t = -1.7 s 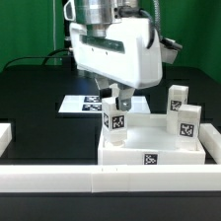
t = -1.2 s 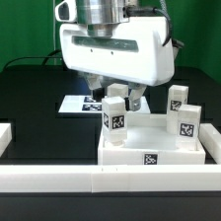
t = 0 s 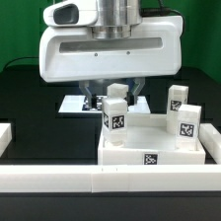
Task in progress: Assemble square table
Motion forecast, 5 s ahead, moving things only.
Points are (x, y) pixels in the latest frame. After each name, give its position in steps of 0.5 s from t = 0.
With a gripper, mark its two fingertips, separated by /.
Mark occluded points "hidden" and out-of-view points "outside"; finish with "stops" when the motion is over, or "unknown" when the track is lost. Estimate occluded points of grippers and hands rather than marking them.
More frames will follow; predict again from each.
white table leg with tags: (114, 122) (114, 122) (116, 122) (118, 123) (119, 123) (119, 123) (119, 123) (118, 123) (116, 123) (117, 124) (118, 124)
gripper: (97, 107)/(126, 105) (102, 106)/(121, 106) (108, 105)/(124, 108) (115, 105)/(124, 111) (107, 103)/(132, 114) (99, 108)/(138, 113) (95, 111)/(138, 110) (100, 111)/(129, 110) (106, 110)/(125, 110) (110, 109)/(125, 113) (116, 109)/(126, 115)

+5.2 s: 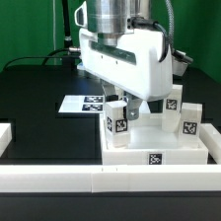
gripper: (111, 107)/(130, 118) (103, 108)/(136, 118) (95, 111)/(137, 114) (94, 114)/(137, 111) (104, 113)/(125, 112) (106, 113)/(125, 113) (108, 112)/(125, 115) (113, 111)/(125, 116) (107, 108)/(135, 119) (99, 111)/(139, 117) (97, 114)/(139, 113)

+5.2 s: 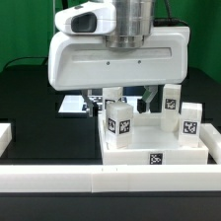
gripper: (97, 115)/(138, 112) (104, 115)/(129, 112) (107, 114)/(126, 114) (109, 113)/(126, 116) (113, 112)/(125, 118) (106, 109)/(133, 119) (99, 110)/(139, 117) (94, 114)/(137, 113) (95, 116)/(133, 111) (105, 114)/(123, 113) (106, 113)/(124, 114)

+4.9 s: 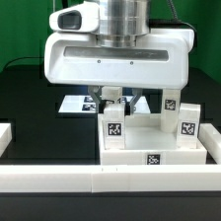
white square tabletop with legs: (149, 139) (149, 139) (148, 139) (148, 139) (148, 139) (148, 139) (148, 139) (147, 140) (151, 143) stops
gripper: (105, 113)/(124, 114) (111, 112)/(126, 116) (108, 111)/(129, 118) (98, 110)/(139, 117) (96, 114)/(139, 113) (97, 117)/(134, 110) (104, 115)/(125, 112) (105, 114)/(124, 114) (108, 112)/(125, 116) (102, 110)/(132, 117) (102, 95)/(141, 102)

